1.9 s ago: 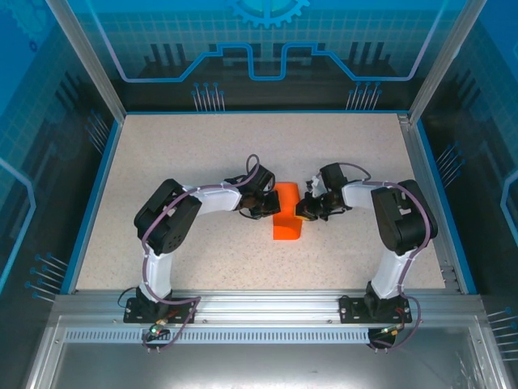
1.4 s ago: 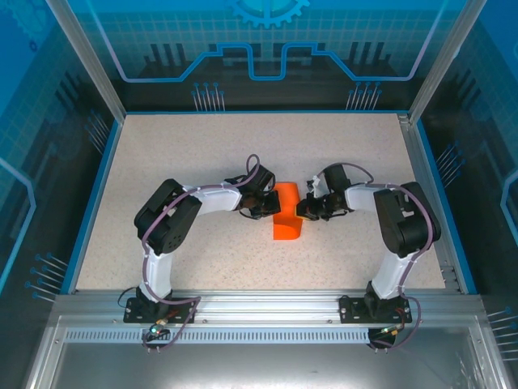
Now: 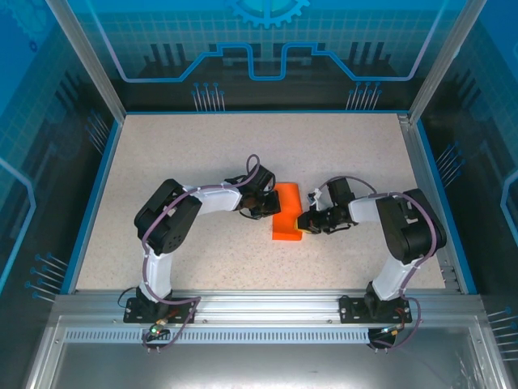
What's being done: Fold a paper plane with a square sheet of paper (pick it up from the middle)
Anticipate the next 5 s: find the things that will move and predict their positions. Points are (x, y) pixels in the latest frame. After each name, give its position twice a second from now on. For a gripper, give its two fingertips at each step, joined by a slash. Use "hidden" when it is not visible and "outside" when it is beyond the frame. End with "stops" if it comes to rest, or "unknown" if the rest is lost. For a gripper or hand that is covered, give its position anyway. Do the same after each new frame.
robot's right gripper: (295, 228)/(296, 228) (294, 224)/(294, 224) (294, 233)/(294, 233) (294, 235)/(294, 235) (295, 237)/(296, 237) (296, 237)/(297, 237) (294, 208)/(294, 209) (296, 212)/(297, 213) (295, 198)/(296, 199) (296, 204)/(297, 205) (295, 194)/(296, 195)

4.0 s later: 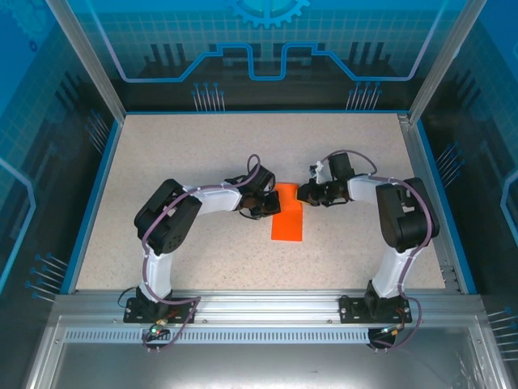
robot's left gripper: (277, 212)/(277, 212) (277, 212)/(277, 212) (277, 212)/(277, 212) (277, 212)/(277, 212) (277, 212)/(277, 212) (277, 212)/(277, 212) (277, 212)/(277, 212) (278, 213)/(278, 213) (267, 206)/(274, 204) stops
robot's right gripper: (295, 198)/(296, 199) (296, 204)/(297, 205) (295, 194)/(296, 195) (296, 196)/(298, 197) (296, 193)/(297, 193) (297, 185)/(298, 186) (297, 188)/(299, 190) (301, 180)/(305, 182) (299, 213)/(305, 215) stops

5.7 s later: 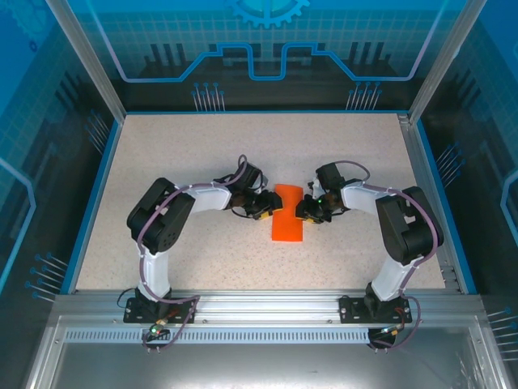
orange sheet of paper: (287, 213) (287, 214) (287, 213) (287, 212) (284, 212) (280, 212) (277, 206) (276, 198) (275, 202) (274, 208) (274, 208)
robot's left gripper: (272, 214)/(281, 209) (275, 215)/(283, 211) (279, 212)/(287, 207) (282, 209)/(290, 203) (284, 209)/(284, 209) (274, 209)/(275, 209) (277, 204)/(278, 204) (273, 192)/(274, 192) (276, 197)/(276, 197) (279, 205)/(280, 205) (280, 204)/(281, 204)
robot's right gripper: (297, 217)/(303, 219) (297, 217)/(303, 219) (297, 217)/(303, 219) (297, 217)/(303, 219) (295, 216)/(302, 219) (298, 211)/(307, 215) (298, 213)/(309, 216) (301, 210)/(313, 213) (303, 209)/(315, 212) (283, 223)/(299, 221) (261, 233)/(280, 225)

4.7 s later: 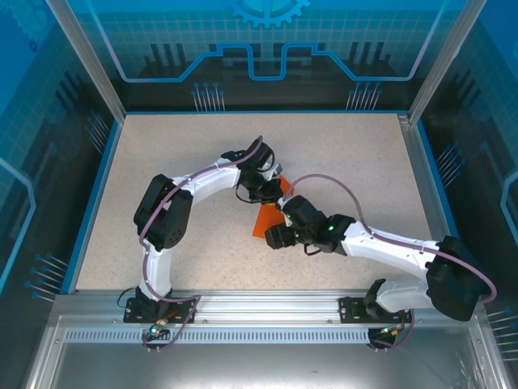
robot's left gripper: (280, 204)/(281, 204) (280, 204)/(281, 204) (280, 204)/(281, 204) (279, 204)/(281, 204) (258, 203)/(272, 199) (249, 207)/(256, 205) (261, 218)/(265, 217) (262, 225)/(265, 224) (262, 229)/(264, 229) stops
robot's right gripper: (270, 234)/(287, 227) (263, 231)/(281, 224) (266, 229)/(276, 225) (268, 228)/(272, 227) (271, 228)/(271, 228) (277, 220)/(277, 220) (282, 221)/(282, 221) (285, 220)/(285, 220) stops

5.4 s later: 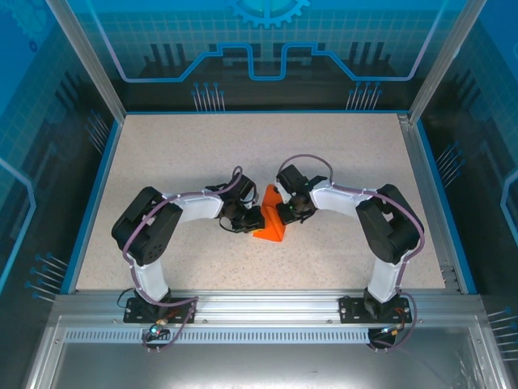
robot's left gripper: (261, 230)/(263, 229) (261, 230)/(263, 229) (261, 230)/(263, 230) (262, 229)/(263, 229) (268, 211)/(268, 211) (273, 211)/(273, 210) (272, 216)/(272, 216) stops
robot's right gripper: (285, 218)/(285, 218) (285, 219)/(285, 219) (286, 218)/(286, 218) (286, 218)/(286, 218) (286, 219)/(286, 219) (286, 219)/(286, 219) (286, 219)/(287, 219) (282, 215)/(292, 212) (274, 222)/(275, 222) (272, 231)/(273, 231) (276, 236)/(277, 236)

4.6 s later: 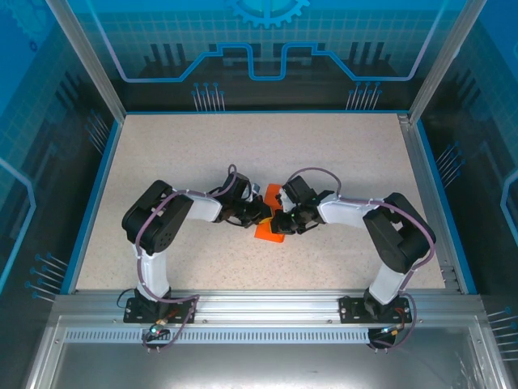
robot's right gripper: (273, 231)/(273, 231) (276, 236)/(277, 236) (275, 232)/(276, 232) (279, 238)/(281, 238) (279, 238)/(281, 238) (283, 240)/(285, 240) (285, 242)/(287, 242) (280, 229)/(282, 230) (278, 236)/(280, 237) stops

